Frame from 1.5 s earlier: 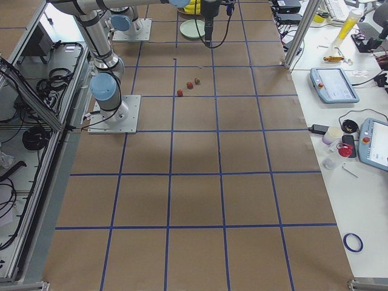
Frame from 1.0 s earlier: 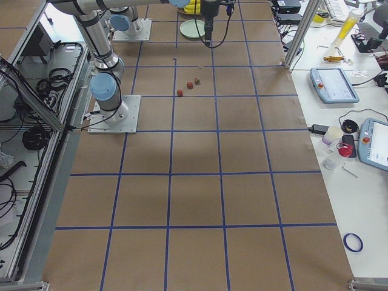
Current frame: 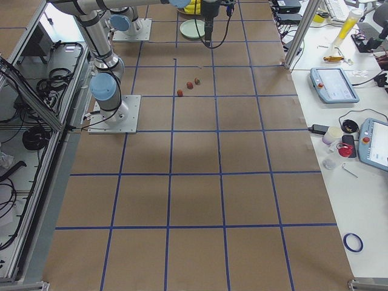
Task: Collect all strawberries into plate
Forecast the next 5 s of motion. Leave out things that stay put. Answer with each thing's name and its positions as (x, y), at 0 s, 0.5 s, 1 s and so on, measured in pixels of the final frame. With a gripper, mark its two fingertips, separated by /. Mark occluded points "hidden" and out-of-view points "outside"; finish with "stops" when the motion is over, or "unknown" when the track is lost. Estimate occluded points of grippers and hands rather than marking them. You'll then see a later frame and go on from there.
red strawberry: (180, 93) (180, 93) (180, 93) (180, 93) (180, 93) (180, 93) (187, 81) (193, 68) (198, 59) (198, 61) hidden
robot's right gripper: (209, 34)/(208, 46) (209, 39)/(208, 51) (200, 61)/(199, 72) (188, 80)/(187, 91) (182, 86)/(181, 97) (182, 89)/(181, 96) (188, 87)/(188, 91) (200, 65)/(199, 69) (199, 57)/(198, 60) (200, 56)/(198, 62) (203, 59)/(201, 69)

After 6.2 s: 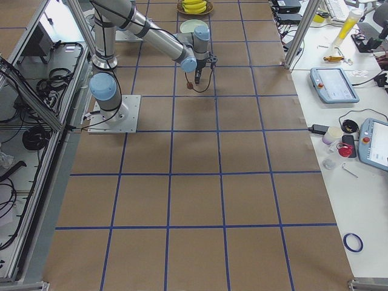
red strawberry: (190, 85) (190, 85) (190, 85) (190, 85) (190, 85) (190, 85) (190, 85) (190, 85) (193, 81) (196, 69) (198, 53)
strawberry with green top: (197, 81) (202, 75) (197, 67) (192, 60) (189, 55) hidden hidden hidden hidden hidden (190, 55)
robot's right gripper: (198, 77)/(197, 84) (202, 74)/(202, 77) (200, 55)/(199, 59) (189, 53)/(188, 57) (190, 52)/(188, 58) (196, 58)/(193, 68) (190, 76)/(189, 85) (189, 81)/(188, 87) (190, 81)/(190, 85) (202, 58)/(200, 62) (199, 47)/(197, 51)

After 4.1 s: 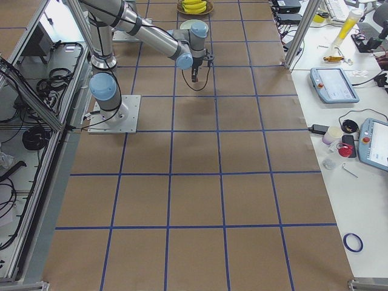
red strawberry: (195, 80) (196, 64) (198, 50) (199, 48) (200, 46) (201, 45) stops
robot's left gripper: outside/(202, 2) outside/(202, 1) outside/(202, 1) outside/(202, 1) outside/(202, 1) outside/(202, 2) outside/(202, 2) (202, 2)/(202, 10) (200, 27)/(201, 35) (199, 38)/(200, 46) (200, 43)/(200, 48)
robot's right gripper: (194, 77)/(193, 81) (201, 51)/(200, 55) (197, 47)/(196, 51) (199, 42)/(198, 51) (201, 45)/(201, 56) (201, 36)/(201, 48) (208, 31)/(209, 43) stops

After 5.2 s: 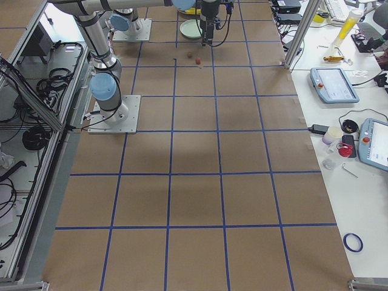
red strawberry: (204, 44) (197, 36) (191, 31) (190, 31) (188, 32) stops
strawberry with green top: (190, 55) (190, 55) (190, 55) (190, 55) (190, 55) (191, 54) (195, 47) (191, 39) (187, 30) (184, 29) (183, 29)
robot's left gripper: (202, 42)/(202, 45) (199, 28)/(198, 31) (192, 27)/(192, 33) (193, 36)/(195, 44) (188, 48)/(190, 56) (189, 53)/(190, 56) (197, 42)/(197, 46) (195, 22)/(195, 26) (193, 23)/(193, 30) (200, 32)/(203, 40) (196, 53)/(200, 61)

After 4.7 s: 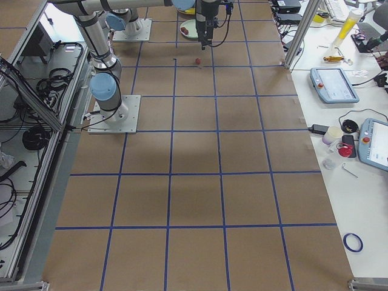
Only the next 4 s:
red strawberry: (198, 61) (199, 58) (201, 54) (201, 49) (200, 42) (199, 36) (198, 32) stops
robot's left gripper: (199, 41)/(202, 49) (195, 57)/(198, 64) (198, 58)/(199, 61) (201, 35)/(202, 39) (193, 25)/(193, 28) (197, 12)/(197, 20) outside/(204, 3) outside outside

